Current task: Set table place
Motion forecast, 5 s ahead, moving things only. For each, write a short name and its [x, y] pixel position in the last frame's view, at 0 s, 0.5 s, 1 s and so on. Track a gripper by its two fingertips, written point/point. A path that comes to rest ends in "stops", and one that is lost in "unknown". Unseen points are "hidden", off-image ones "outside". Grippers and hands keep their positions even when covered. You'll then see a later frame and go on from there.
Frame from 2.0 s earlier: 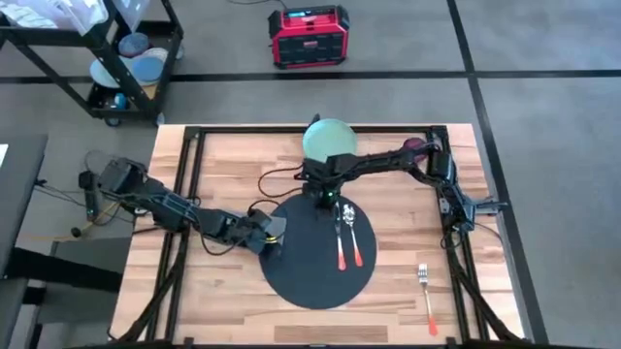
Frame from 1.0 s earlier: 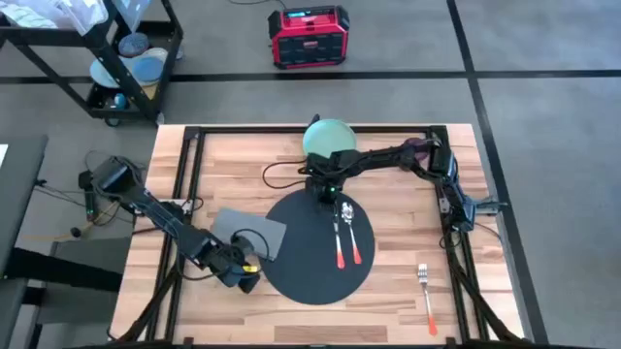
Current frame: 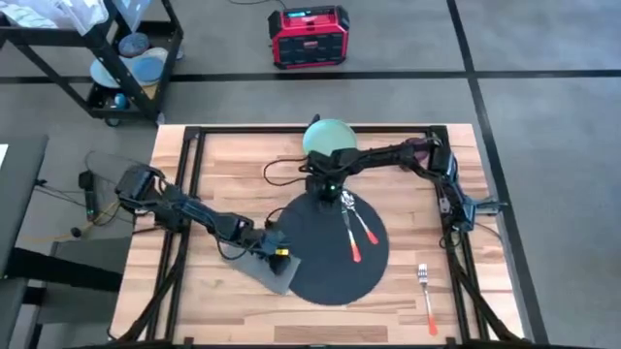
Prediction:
round dark placemat: [331, 246] [307, 257] [307, 257] [305, 254] [303, 250] stops
gray folded napkin: [260, 260] [234, 264] [234, 264] [227, 265] [217, 268] [216, 267] [220, 265] stops
orange-handled knife: [349, 231] [333, 241] [333, 241] [331, 238] stops
orange-handled spoon: [359, 217] [348, 232] [347, 232] [345, 230] stops
left gripper: [276, 274]/[280, 272] [250, 283]/[255, 282] [250, 282]/[255, 281] [233, 295]/[239, 294] [211, 313]/[218, 312] [211, 312]/[217, 310] [226, 297]/[232, 294] [241, 278]/[248, 275] [254, 262]/[261, 260] [263, 256]/[269, 255] [264, 256]/[270, 256]
right gripper: [321, 210]/[328, 211] [321, 210]/[328, 211] [314, 225]/[322, 226] [311, 227]/[320, 228] [310, 224]/[319, 226] [316, 219]/[326, 220] [328, 211]/[339, 213] [337, 205]/[349, 207] [347, 214]/[359, 215] [351, 228]/[363, 231] [352, 235]/[364, 240]

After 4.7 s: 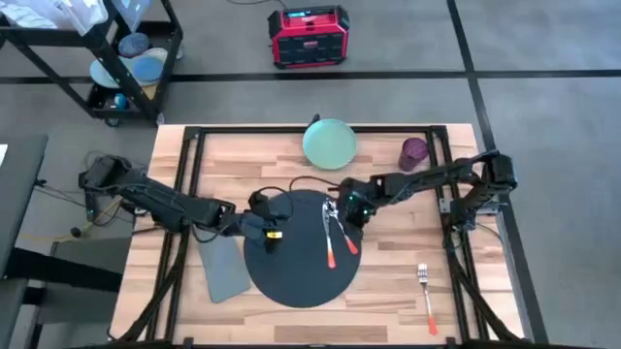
left gripper: [267, 253]/[273, 252] [262, 259]/[268, 259] [258, 265]/[263, 266] [253, 270]/[258, 272] stops
right gripper: [349, 234]/[361, 238] [354, 237]/[366, 242] [358, 240]/[370, 245] [362, 243]/[375, 248] [360, 249]/[372, 255] [355, 255]/[368, 260] [358, 257]/[372, 262] [359, 258]/[373, 264] [356, 258]/[369, 264] [357, 260]/[370, 266] [358, 255]/[370, 260]

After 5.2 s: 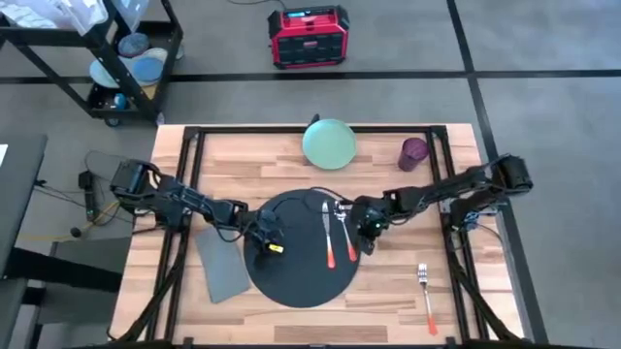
right gripper: [358, 250]/[370, 255] [356, 247]/[368, 252] [353, 249]/[365, 253] [353, 247]/[364, 251] [351, 242]/[363, 247] [350, 242]/[361, 246] [349, 239]/[361, 243] [348, 237]/[360, 241] stops

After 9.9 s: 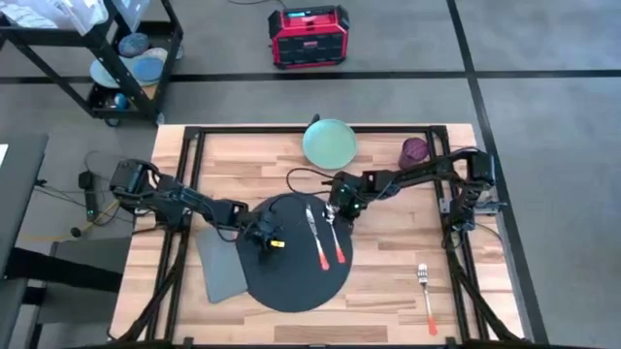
right gripper: [339, 230]/[350, 234] [339, 230]/[350, 234] [333, 226]/[344, 230] [326, 226]/[338, 229] [320, 227]/[333, 229] [316, 225]/[329, 227] [315, 222]/[327, 224] [313, 224]/[325, 227] [309, 223]/[322, 226] [316, 222]/[328, 225] [324, 235]/[336, 237]

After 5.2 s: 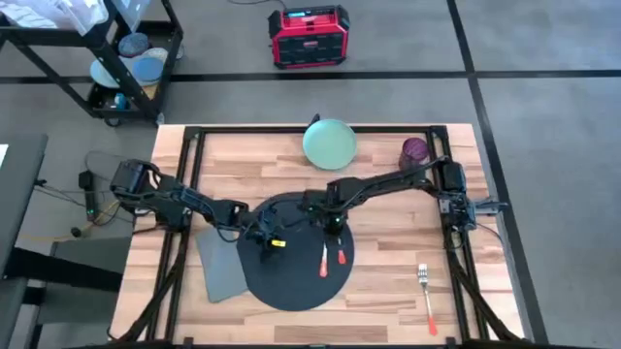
round dark placemat: [295, 252] [295, 252] [295, 252] [295, 252] [295, 252] [295, 252] [294, 247] [292, 242] [294, 242] [298, 242] [303, 240]
left gripper: [260, 262]/[265, 263] [261, 261]/[265, 262] [261, 261]/[266, 262] [261, 261]/[266, 262] [261, 261]/[266, 262] [261, 260]/[266, 261] [267, 242]/[272, 243] [262, 232]/[268, 233] [251, 245]/[258, 247] [263, 247]/[269, 248] [267, 238]/[273, 239]
right gripper: [326, 242]/[338, 244] [327, 237]/[338, 238] [327, 234]/[339, 235] [327, 233]/[338, 234] [326, 230]/[337, 231] [326, 220]/[338, 221] [331, 190]/[345, 192] [343, 164]/[358, 167] [360, 157]/[374, 160] [372, 144]/[387, 150] [384, 135]/[400, 143]

